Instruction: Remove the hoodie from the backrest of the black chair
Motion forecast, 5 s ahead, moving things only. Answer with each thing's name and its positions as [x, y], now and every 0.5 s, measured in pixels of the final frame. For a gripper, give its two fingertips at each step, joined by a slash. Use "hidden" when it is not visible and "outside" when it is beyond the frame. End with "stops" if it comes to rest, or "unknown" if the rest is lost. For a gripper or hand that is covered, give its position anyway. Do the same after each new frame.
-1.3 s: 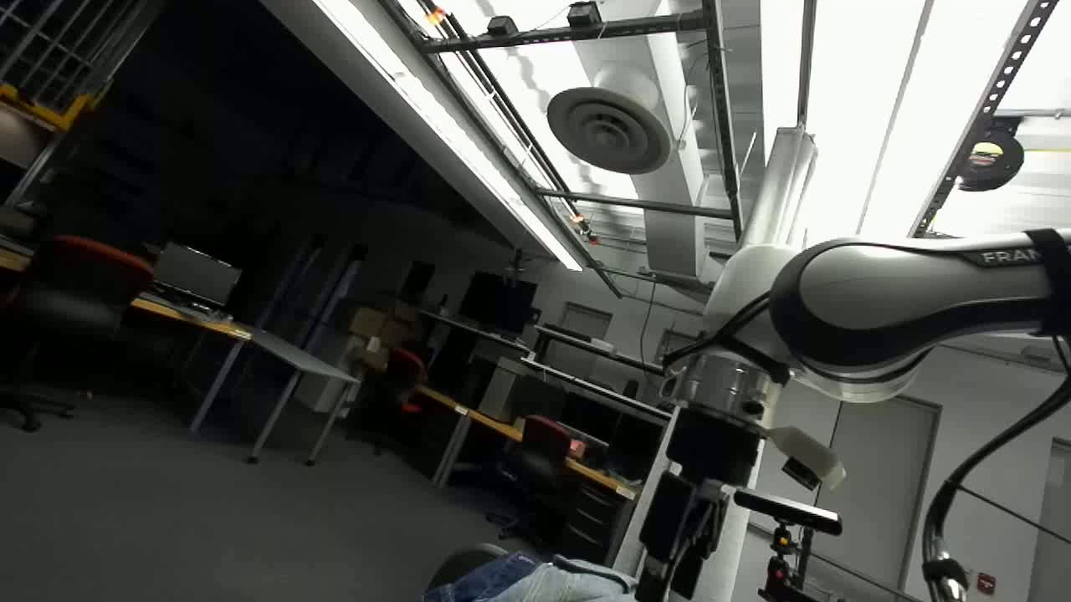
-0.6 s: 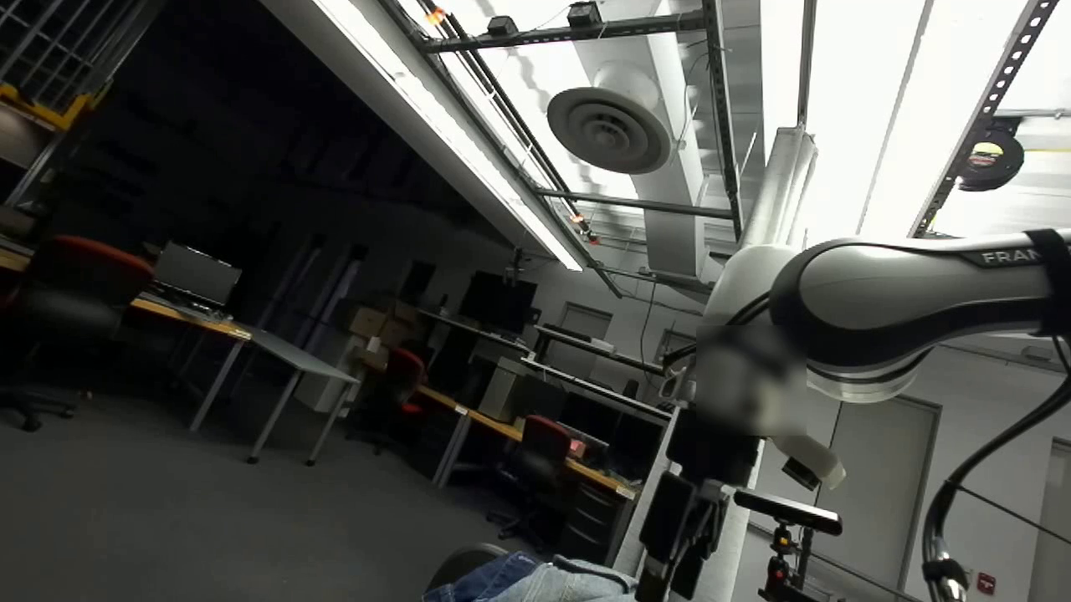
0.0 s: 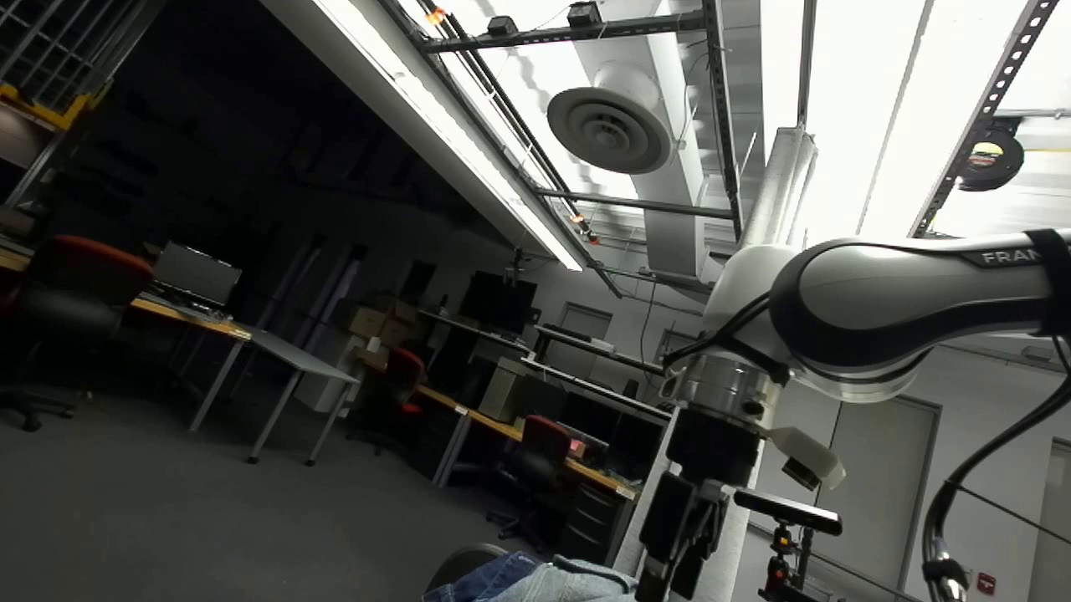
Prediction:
blue and grey hoodie: [539, 584] [539, 584] [539, 584] [539, 584] [539, 584] [539, 584] [539, 584] [537, 584] [542, 579] [541, 540] [490, 503]
gripper: [680, 591]/outside [678, 591]/outside [647, 575]/[603, 575] [655, 573]/[606, 560] [671, 584]/[618, 560] outside/[633, 574] outside/[608, 600] outside [606, 582]/[597, 577] [569, 466]/[561, 462] [516, 366]/[508, 362]

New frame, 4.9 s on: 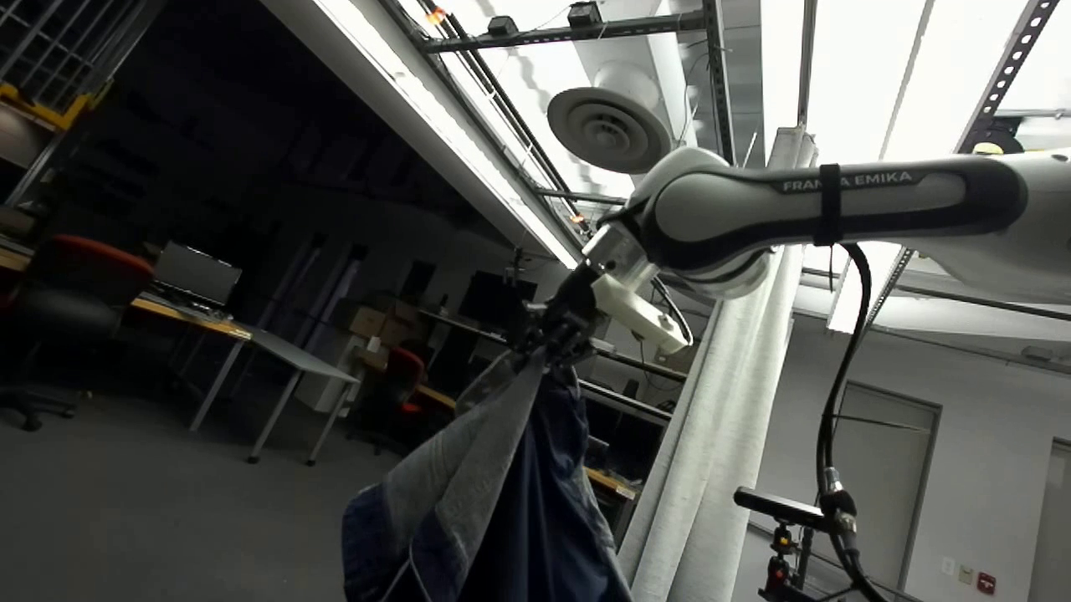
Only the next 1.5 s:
gripper: [522, 378]/[514, 375] [488, 331]/[480, 327] [507, 335]/[479, 324] [553, 332]/[521, 323]

